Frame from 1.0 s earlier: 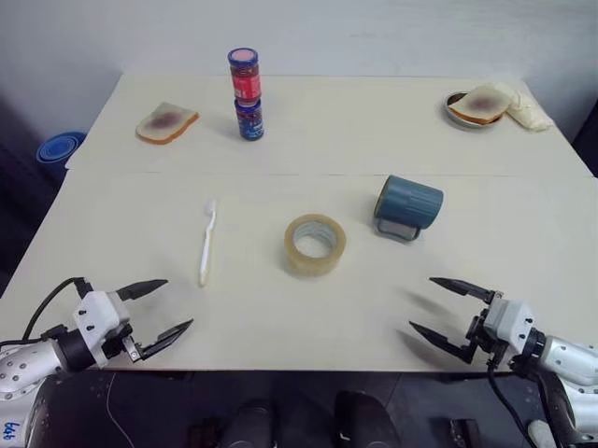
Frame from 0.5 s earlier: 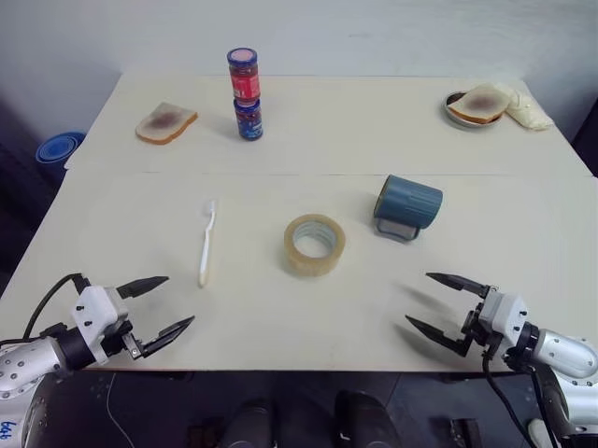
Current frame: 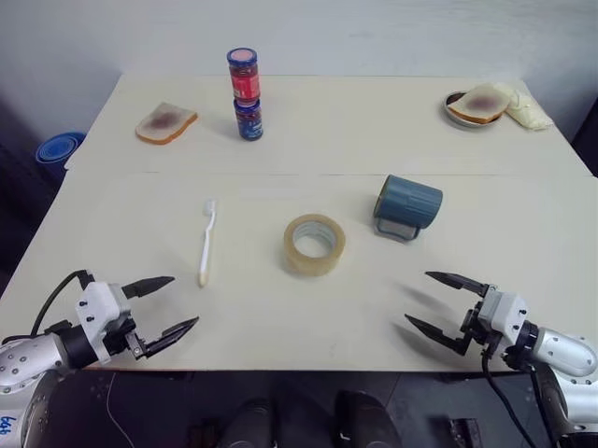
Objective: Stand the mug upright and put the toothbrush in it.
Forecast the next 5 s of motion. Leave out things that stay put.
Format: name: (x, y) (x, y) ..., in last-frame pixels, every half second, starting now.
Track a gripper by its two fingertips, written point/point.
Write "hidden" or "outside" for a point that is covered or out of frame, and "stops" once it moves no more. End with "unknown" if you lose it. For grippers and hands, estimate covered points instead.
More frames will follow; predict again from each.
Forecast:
roll of clear packing tape: (315, 245) (315, 245) (297, 246) (210, 252) (122, 258) (84, 260) (81, 263) (77, 265) (76, 266) (76, 266) hidden
blue mug: (408, 206) (411, 206) (410, 206) (412, 207) (415, 208) (415, 207) (413, 204) (410, 201) (384, 207) (322, 219) (317, 224)
left gripper: (175, 278)/(199, 317) (265, 252)/(273, 295) (301, 243)/(300, 281) (215, 248)/(226, 273) (130, 253)/(151, 265) (117, 247)/(145, 262) (164, 258)/(187, 286) (211, 269)/(230, 310) (227, 273)/(245, 318) (223, 271)/(242, 314) (219, 262)/(234, 296)
right gripper: (424, 273)/(404, 315) (420, 267)/(395, 314) (412, 266)/(387, 316) (386, 259)/(367, 313) (361, 251)/(347, 309) (369, 244)/(357, 294) (377, 238)/(367, 273) (385, 233)/(378, 253) (364, 237)/(362, 245) (308, 247)/(306, 252) (321, 257)/(318, 272)

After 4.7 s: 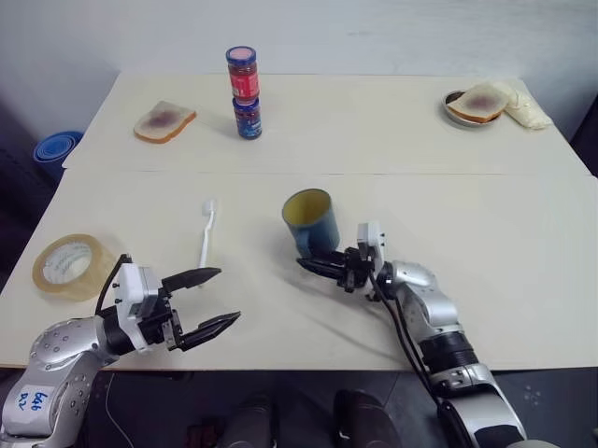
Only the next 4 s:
roll of clear packing tape: (76, 266) hidden hidden hidden (90, 260) (87, 259) (83, 262) (86, 260) (88, 259)
blue mug: (311, 224) (320, 223) (329, 223) (337, 222) (340, 223) (340, 223) (348, 213) (353, 212) (355, 211)
white toothbrush: (207, 242) (208, 242) (209, 242) (212, 241) (229, 236) (289, 202) (361, 161) (370, 159) (375, 158)
left gripper: (221, 270)/(240, 313) (217, 257)/(230, 285) (214, 245)/(219, 257) (216, 235)/(218, 238) (236, 227)/(238, 230) (294, 195)/(297, 200) (363, 156)/(369, 164) (371, 152)/(378, 159) (376, 149)/(383, 156)
right gripper: (299, 258)/(296, 260) (336, 257)/(332, 280) (374, 257)/(368, 300) (397, 259)/(390, 314) (408, 263)/(397, 315) (443, 261)/(421, 309) (468, 258)/(435, 301) (449, 244)/(413, 287) (438, 235)/(400, 279)

